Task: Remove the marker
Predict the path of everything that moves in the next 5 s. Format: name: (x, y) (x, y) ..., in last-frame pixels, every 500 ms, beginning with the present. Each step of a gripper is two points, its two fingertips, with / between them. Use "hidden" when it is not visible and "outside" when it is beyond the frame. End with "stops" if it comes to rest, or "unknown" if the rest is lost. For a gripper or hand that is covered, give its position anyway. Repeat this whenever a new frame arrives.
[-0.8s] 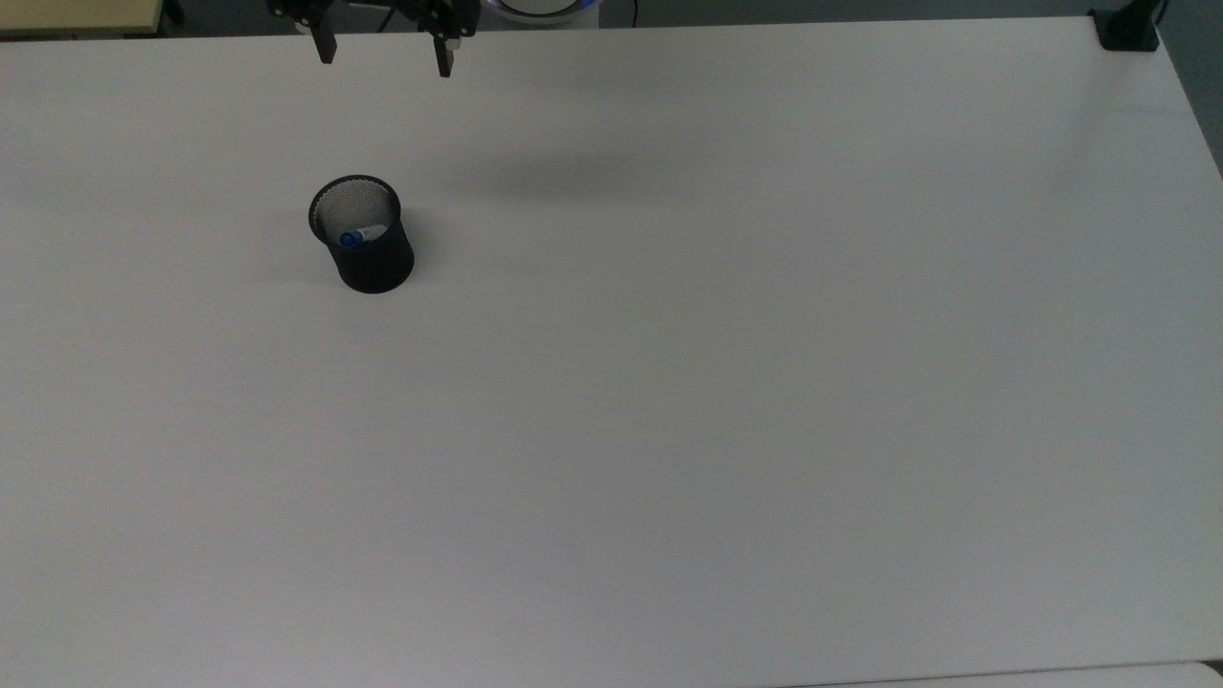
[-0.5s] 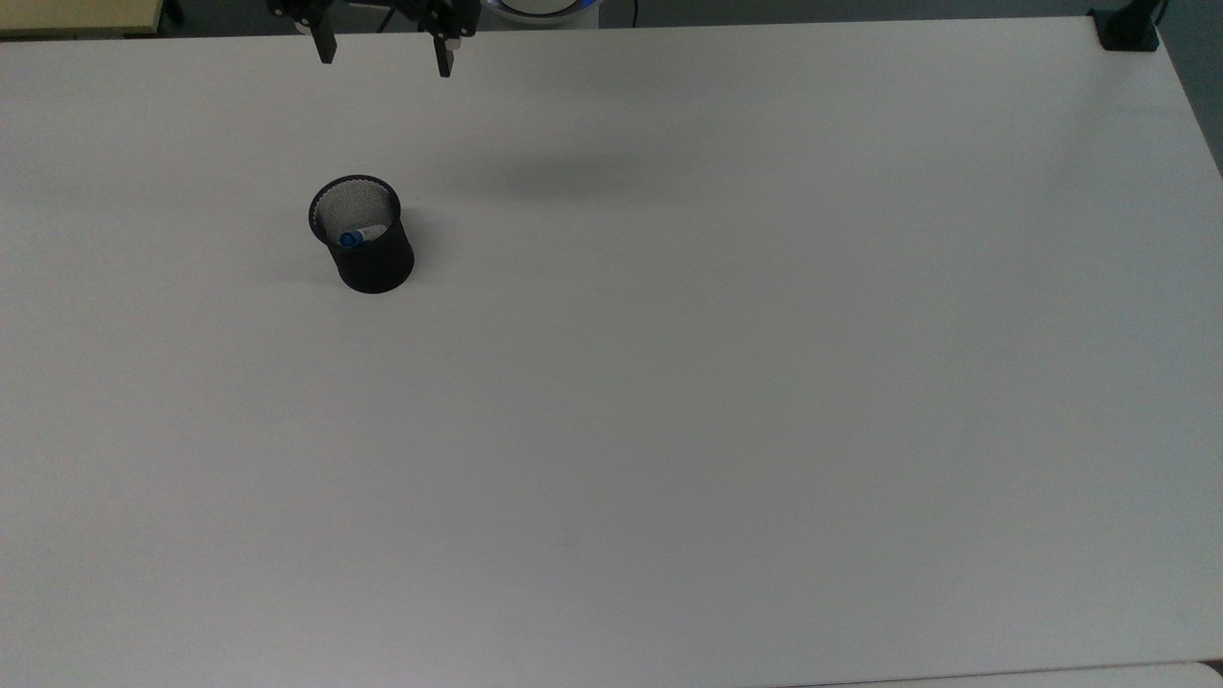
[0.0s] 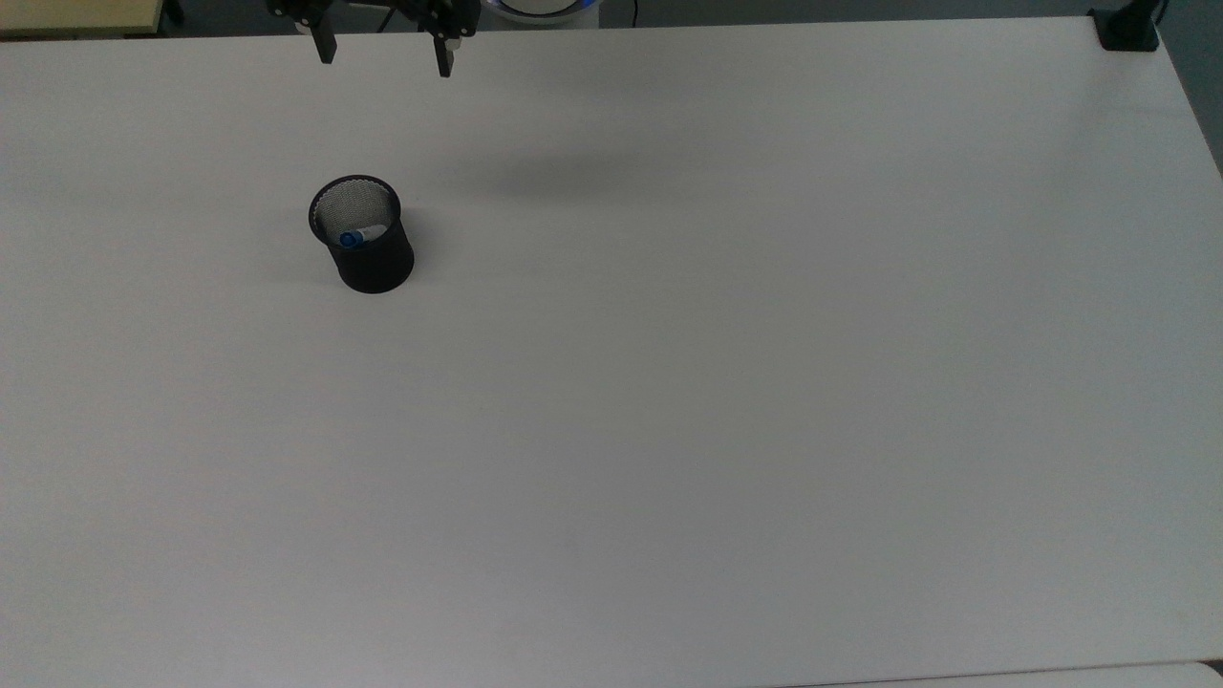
blue and white marker: (369, 235) (369, 235) (369, 235) (369, 235) (370, 235) (363, 221) (364, 143) (436, 122) (530, 215) (559, 265) (566, 281)
gripper: (336, 58)/(442, 71) (266, 50)/(375, 48) (249, 133)/(349, 132) (276, 202)/(365, 205) (319, 246)/(383, 249) (348, 251)/(366, 253) (307, 130)/(328, 133) (440, 137)/(459, 136) (515, 249)/(532, 249) (550, 307)/(566, 307) (555, 333)/(586, 334)

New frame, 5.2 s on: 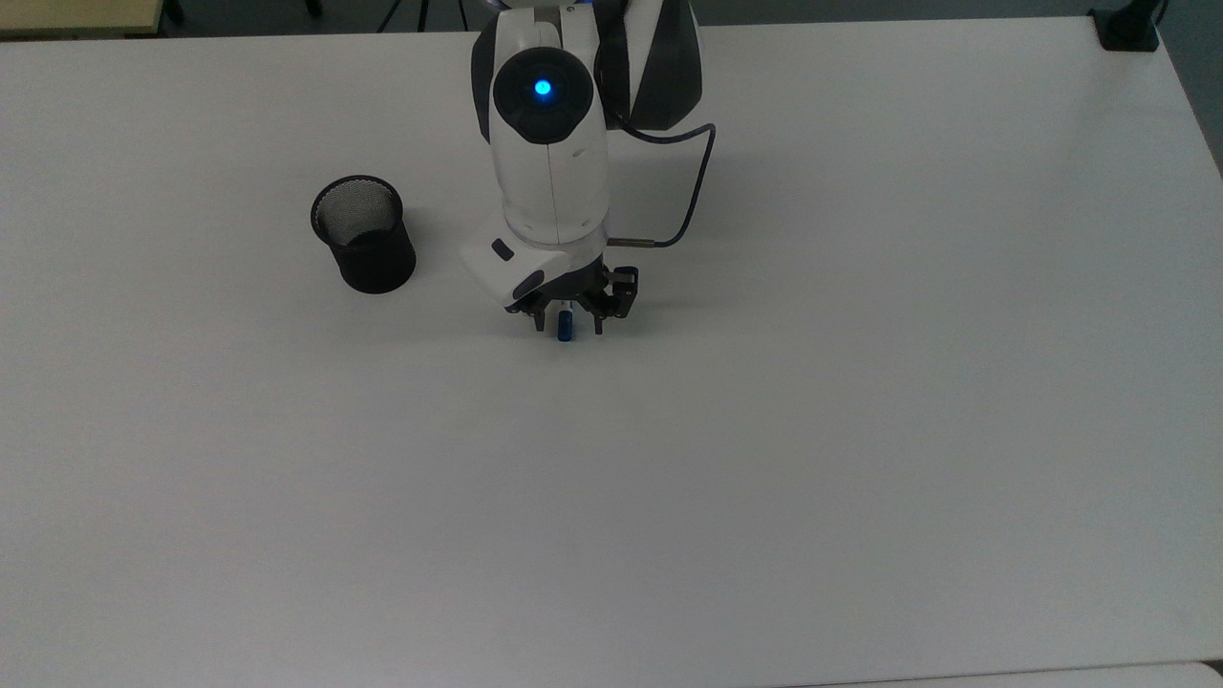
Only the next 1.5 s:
gripper: (545, 332)/(596, 335) (501, 284)/(590, 290) (423, 119)/(526, 136) (375, 29)/(479, 49)

